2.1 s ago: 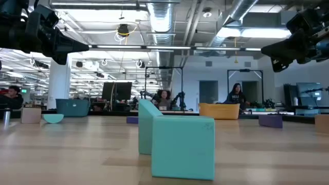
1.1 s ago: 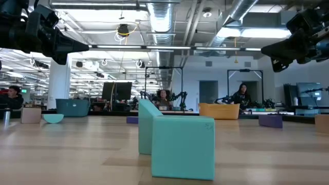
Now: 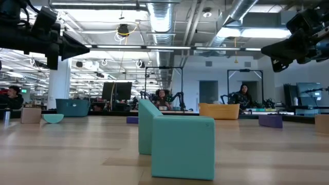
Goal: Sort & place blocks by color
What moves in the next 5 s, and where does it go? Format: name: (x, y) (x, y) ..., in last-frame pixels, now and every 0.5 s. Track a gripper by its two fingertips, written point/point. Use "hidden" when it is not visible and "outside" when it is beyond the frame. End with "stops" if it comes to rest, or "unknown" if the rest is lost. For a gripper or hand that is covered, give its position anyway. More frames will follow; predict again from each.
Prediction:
robot's left gripper: (89, 51)/(89, 51) (87, 50)/(87, 50) (77, 59)/(77, 59) (92, 65)/(95, 60) (125, 83)/(131, 80) (140, 101)/(147, 99) (146, 113)/(155, 112) (143, 116)/(156, 115) (143, 116)/(145, 116) (124, 91)/(125, 91) (80, 95)/(82, 96)
robot's right gripper: (263, 53)/(262, 54) (258, 37)/(257, 38) (252, 65)/(253, 67) (237, 63)/(237, 63) (223, 50)/(224, 51) (228, 64)/(229, 65) (240, 74)/(241, 75) (240, 74)/(241, 75) (237, 72)/(238, 72) (228, 73)/(229, 74) (212, 71)/(213, 72)

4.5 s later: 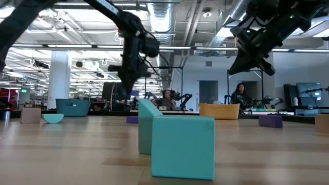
flat purple block: (134, 120) (134, 120) (134, 120) (134, 120) (134, 120) (134, 120) (134, 120) (131, 114) (126, 105) (121, 95) (87, 91)
robot's left gripper: (124, 91)/(125, 91) (80, 95)/(82, 96) (63, 100)/(68, 101) (91, 96)/(95, 96) (127, 85)/(128, 83) (143, 86)/(141, 84) (140, 113)/(135, 114) (137, 122)/(135, 123) (140, 118)/(140, 119) (112, 91)/(115, 91) (79, 88)/(84, 89)
robot's right gripper: (228, 73)/(229, 74) (212, 71)/(213, 72) (196, 61)/(196, 62) (197, 63)/(199, 65) (195, 57)/(197, 59) (203, 55)/(206, 58) (223, 52)/(231, 61) (234, 61)/(243, 69) (229, 65)/(236, 70) (230, 70)/(234, 73) (229, 74)/(232, 76)

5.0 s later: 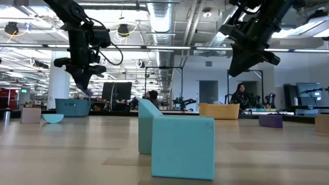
long purple block: (270, 121) (270, 121) (270, 121) (276, 121) (246, 97) (183, 17) hidden hidden hidden (138, 49) (93, 81)
robot's left gripper: (79, 88)/(84, 89) (74, 88)/(81, 90) (116, 80)/(123, 78) (121, 78)/(127, 75) (118, 80)/(125, 76) (162, 31)/(165, 20) (168, 9)/outside (170, 7)/outside (178, 1)/outside (136, 58)/(137, 58) (86, 91)/(87, 91)
robot's right gripper: (229, 74)/(232, 76) (233, 82)/(243, 86) (260, 112)/(274, 110) (268, 122)/(280, 120) (230, 94)/(232, 95) (177, 13)/(178, 16) outside/(175, 0) outside outside (186, 30)/(191, 41) (194, 56)/(201, 63)

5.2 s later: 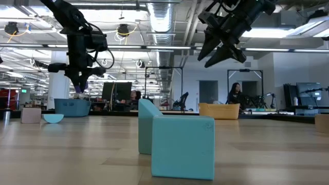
tan arch block: (325, 124) (325, 124) (325, 124) (322, 123) (304, 123) (265, 121) (229, 119) (206, 118) (192, 118) (191, 118) (185, 95)
robot's left gripper: (78, 92)/(81, 92) (76, 90)/(85, 92) (107, 82)/(114, 81) (143, 57)/(147, 53) (141, 55)/(145, 53) (134, 61)/(138, 60) (127, 66)/(131, 64) (125, 65)/(129, 63) (125, 68)/(128, 68) (123, 73)/(126, 73) (111, 74)/(113, 74)
robot's right gripper: (198, 60)/(205, 66) (214, 69)/(224, 75) (291, 86)/(295, 89) outside (325, 123)/(312, 116) (277, 120)/(273, 118) (244, 115)/(245, 116) (233, 124)/(238, 124) (199, 98)/(203, 100) (190, 115)/(192, 114) (182, 109)/(184, 110)

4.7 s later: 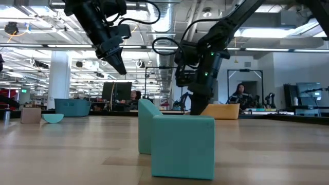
tan arch block: (191, 118) (182, 80) (172, 51) (163, 33) (149, 17) (126, 7) (127, 11) hidden hidden hidden hidden
robot's left gripper: (122, 74)/(124, 74) (109, 71)/(110, 70) (122, 43)/(123, 32) (124, 24)/(123, 9) (118, 12)/outside (122, 25)/outside (123, 13)/outside (130, 12)/(130, 5) (73, 26)/(73, 20) outside outside
robot's right gripper: (191, 120)/(194, 120) (168, 87)/(171, 91) (176, 39)/(179, 42) (187, 18)/(188, 22) (145, 6)/(148, 15) outside/(122, 6) (126, 13)/(131, 16) (125, 15)/(131, 17) (156, 33)/(170, 41) (188, 60)/(200, 72) (234, 71)/(240, 87)

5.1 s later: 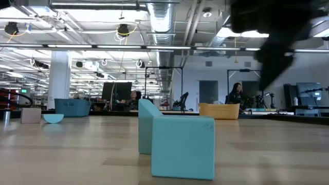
tan triangular block: hidden hidden hidden hidden (252, 87) (190, 33) (177, 25) (179, 25) (181, 23) (177, 1) hidden
robot's left gripper: outside outside outside outside (66, 25)/(70, 9) (143, 23)/(147, 7) (169, 34)/(172, 20) (176, 26)/(177, 24) (176, 23)/(177, 20) (179, 11)/outside (179, 1)/outside
robot's right gripper: (267, 69)/(263, 89) outside outside outside/(319, 145) (254, 89)/(240, 91) (180, 31)/(181, 31) (174, 27)/(175, 26) (175, 28)/(176, 27) (175, 23)/(177, 23) outside outside

